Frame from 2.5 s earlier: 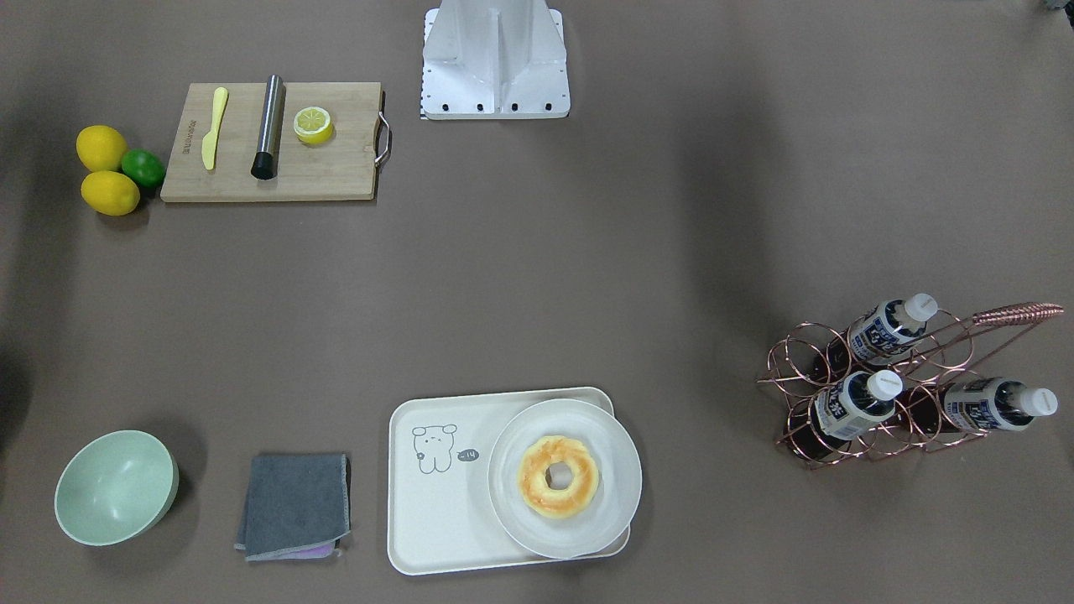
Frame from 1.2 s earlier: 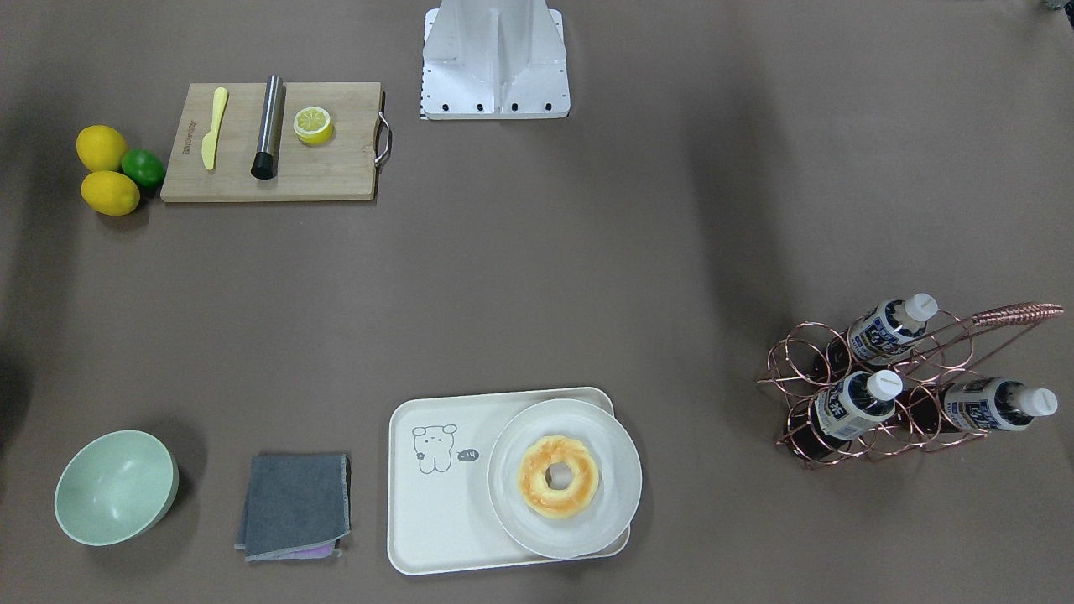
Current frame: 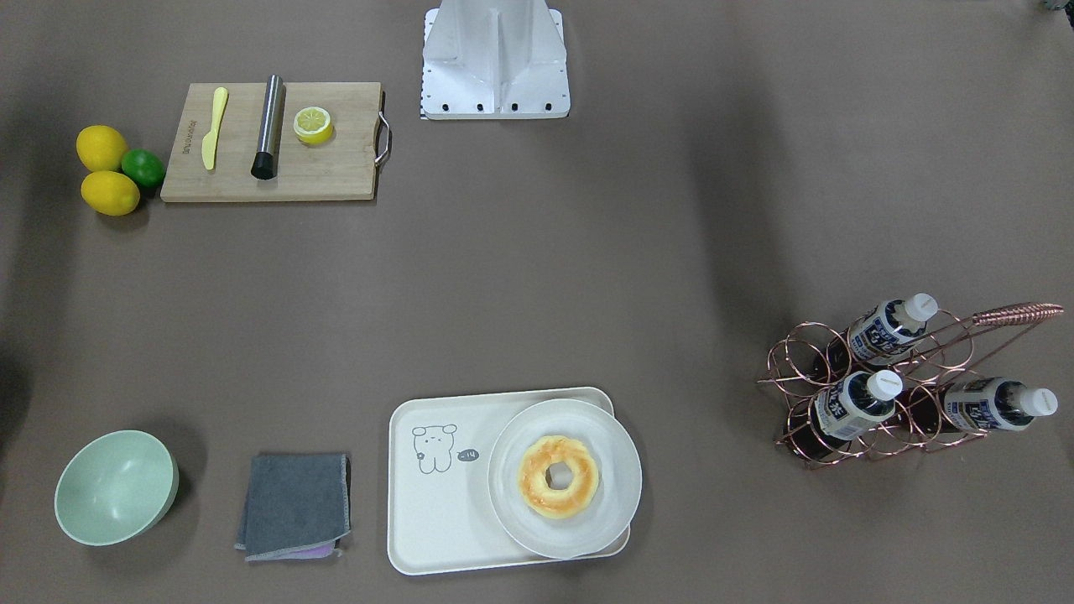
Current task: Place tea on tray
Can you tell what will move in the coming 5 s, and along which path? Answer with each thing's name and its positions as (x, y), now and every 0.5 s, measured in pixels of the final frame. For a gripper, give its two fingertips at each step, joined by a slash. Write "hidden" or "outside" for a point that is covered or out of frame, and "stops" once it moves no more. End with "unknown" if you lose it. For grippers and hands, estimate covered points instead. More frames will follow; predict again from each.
tea bottle with white cap: (874, 337) (874, 337) (874, 337) (874, 337) (874, 337) (874, 337) (874, 337) (874, 337) (874, 337) (887, 334) (914, 327)
robot's left gripper: outside outside outside outside outside/(1049, 182) (1014, 243)/(946, 240) (963, 284)/(899, 283) (948, 296)/(895, 293) (941, 309)/(892, 306) (933, 313)/(897, 311) (954, 309)/(927, 307)

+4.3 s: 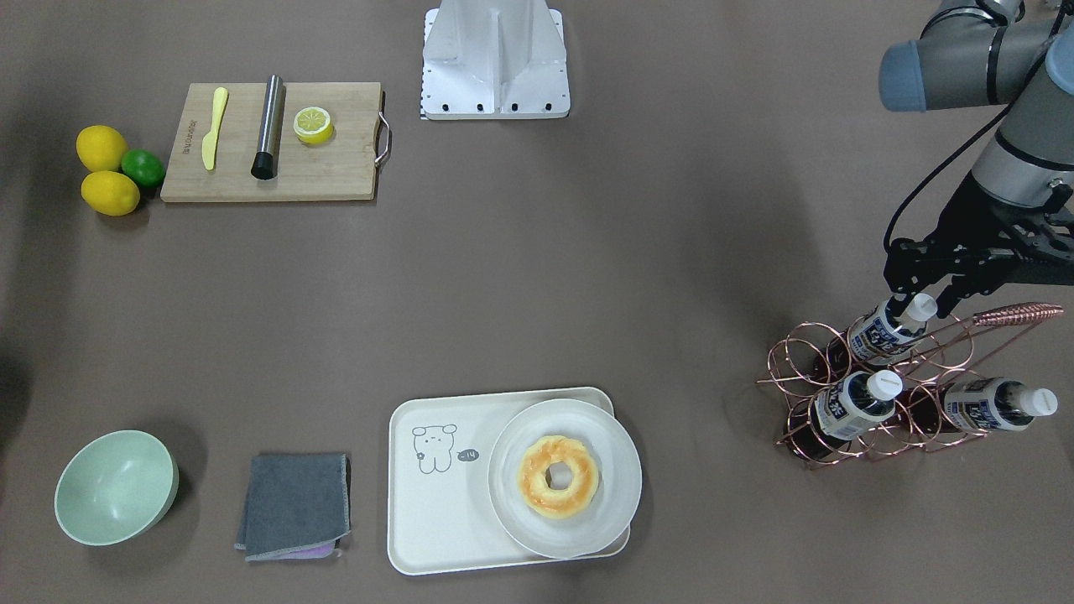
tea bottle with white cap: (874, 337) (901, 330) (910, 317) (797, 266) (684, 215) (596, 206) (517, 212) (507, 212) stops
robot's left gripper: (939, 312)/(892, 310) (929, 313)/(904, 312) (996, 285)/(966, 283) (977, 190)/(944, 191) (761, 153)/(733, 156) (574, 173)/(549, 177) (528, 179)/(505, 183) (527, 179)/(504, 183) (534, 180)/(501, 185) (622, 173)/(554, 179) (802, 184)/(728, 183)
robot's right gripper: outside outside outside outside outside outside outside outside outside (21, 251)/outside (228, 224)/(157, 240)

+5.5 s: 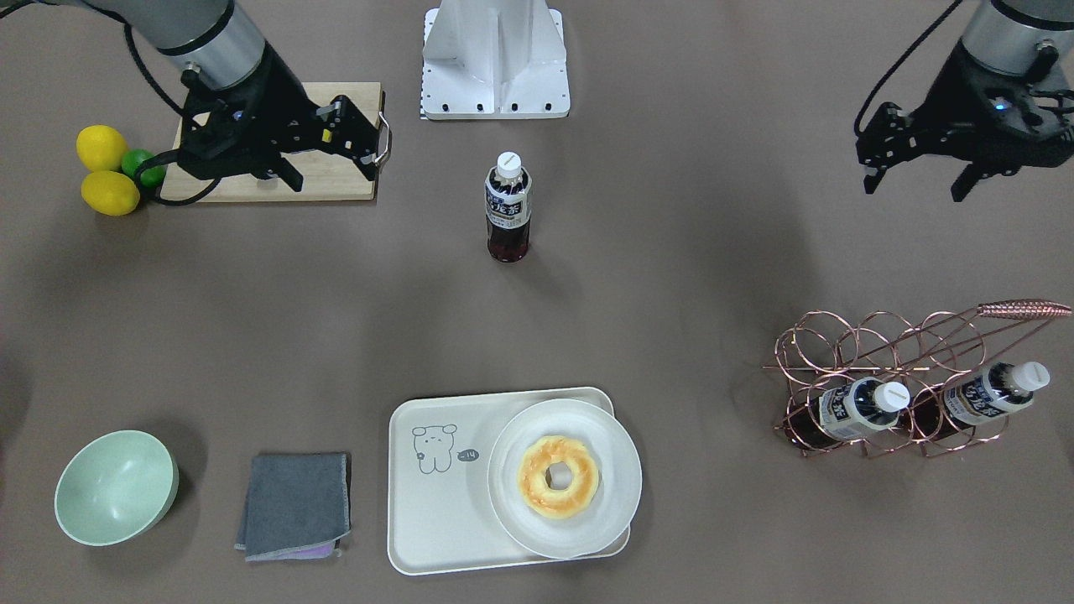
tea bottle with white cap: (508, 210) (508, 210) (508, 210) (508, 210) (508, 210) (495, 245) (467, 321) (439, 397) (428, 430) (422, 452) (416, 471)
robot's left gripper: (945, 195)/(863, 188) (1038, 232)/(957, 217) outside/(994, 215) outside/(1000, 212) outside/(1002, 213) outside/(1001, 216) outside/(1003, 215) outside/(1036, 190) outside/(1051, 174) stops
robot's right gripper: (366, 178)/(299, 188) (466, 139)/(397, 144) (516, 141)/(450, 143) (537, 164)/(479, 166) (530, 174)/(483, 176) (518, 182)/(494, 183) (488, 213)/(462, 215) (449, 346)/(419, 349) (426, 446)/(395, 449) (429, 458)/(398, 461) (436, 459)/(400, 464)

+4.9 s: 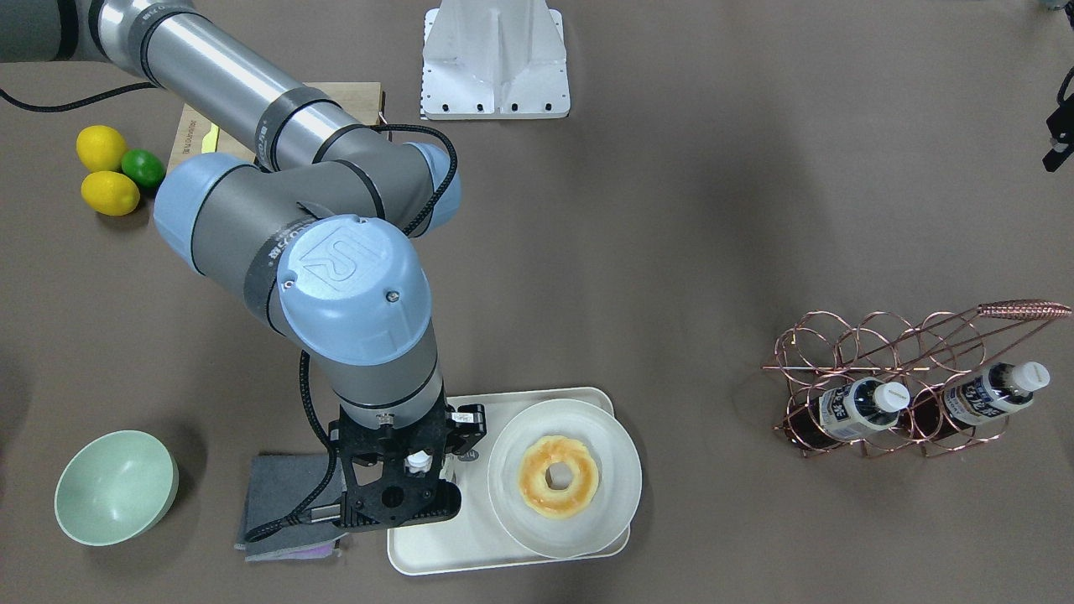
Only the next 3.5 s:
robot's left gripper: outside/(1054, 167) outside/(1053, 168) outside/(1058, 165) outside/(1072, 159) outside outside outside outside
robot's right gripper: (434, 460)/(401, 464) (443, 442)/(360, 454) (258, 390)/(155, 412) outside outside outside outside outside

